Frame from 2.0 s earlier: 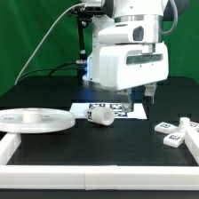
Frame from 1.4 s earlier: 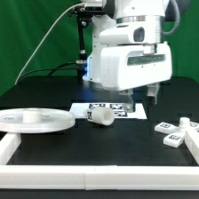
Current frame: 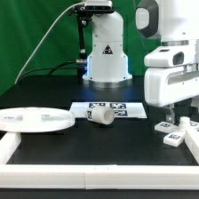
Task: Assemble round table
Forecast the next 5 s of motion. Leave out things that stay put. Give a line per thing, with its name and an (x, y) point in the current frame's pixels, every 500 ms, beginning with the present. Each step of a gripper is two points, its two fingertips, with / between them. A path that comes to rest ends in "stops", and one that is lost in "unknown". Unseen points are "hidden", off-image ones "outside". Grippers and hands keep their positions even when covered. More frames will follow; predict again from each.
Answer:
white cross-shaped table base: (184, 131) (184, 131) (184, 129) (173, 107) (170, 113) (167, 115) stops
gripper: (175, 122)/(193, 115) (176, 128)/(193, 121) (182, 124)/(187, 122) (170, 100)/(175, 98) (166, 107)/(171, 106) (163, 109)/(169, 107) (135, 92)/(152, 87) (118, 76)/(136, 72) (84, 78)/(104, 74) (57, 86)/(78, 82) (27, 100)/(49, 96)

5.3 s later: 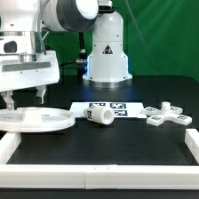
white round tabletop: (31, 120) (31, 120) (31, 119) (36, 116) (59, 103) (92, 108) (110, 115) (130, 130) (140, 141) (141, 144) (141, 145)
gripper: (14, 109)/(35, 104) (20, 116)/(42, 110) (18, 119)/(39, 113) (24, 113)/(38, 109) (54, 97)/(71, 94) (67, 99)/(84, 97) (99, 112)/(118, 109) (117, 123)/(136, 120) (130, 138)/(148, 135) (129, 140)/(148, 137) (129, 145)/(148, 142)

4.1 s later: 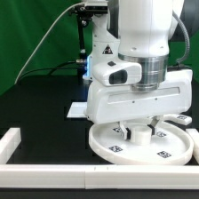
gripper: (130, 138)/(148, 135) (129, 140)/(148, 137) (129, 145)/(148, 142) (123, 137)/(153, 134) (125, 127)/(155, 124) (122, 117)/(150, 114) (120, 117)/(142, 110) (103, 110)/(125, 104) (99, 110)/(122, 105) (100, 111)/(124, 109) (94, 117)/(118, 116)

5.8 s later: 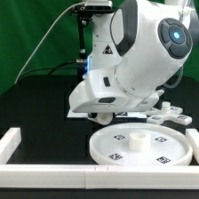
white cylindrical table leg: (100, 116) (111, 100) (111, 97) (120, 97) (131, 95) (137, 99) (140, 105) (145, 111) (143, 115) (142, 117) (141, 116)
gripper: (94, 116)/(109, 116) (105, 98)/(121, 98) (98, 99)/(115, 98) (124, 82)/(144, 80) (124, 86)/(144, 86) (120, 87)/(142, 89) (136, 93)/(157, 94) (136, 100)/(157, 100) (133, 106)/(153, 107) (134, 107)/(154, 107) (130, 106)/(162, 106)

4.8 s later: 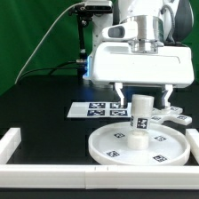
white round tabletop: (139, 145) (139, 145) (139, 145) (140, 146) (141, 146) (141, 147) stops
white cylindrical table leg: (141, 116) (141, 116) (141, 116) (142, 117) (142, 118) (142, 119) (143, 119) (143, 119) (142, 119) (141, 119) (141, 120)
gripper: (128, 107)/(159, 108) (132, 109)/(164, 107) (130, 110)/(161, 108) (132, 109)/(154, 109) (133, 110)/(151, 113) (139, 112)/(150, 116) (128, 111)/(160, 112) (127, 113)/(161, 111) (132, 113)/(153, 112) (131, 113)/(151, 114) (143, 111)/(152, 116)

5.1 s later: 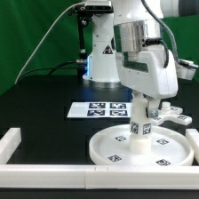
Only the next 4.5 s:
gripper: (143, 111)/(151, 116) (131, 112)/(162, 114) (125, 114)/(160, 113) (130, 114)/(152, 114) (132, 113)/(149, 116) (138, 112)/(144, 117) (134, 111)/(159, 115) (127, 114)/(162, 113) (126, 115)/(160, 111) (130, 116)/(157, 111)

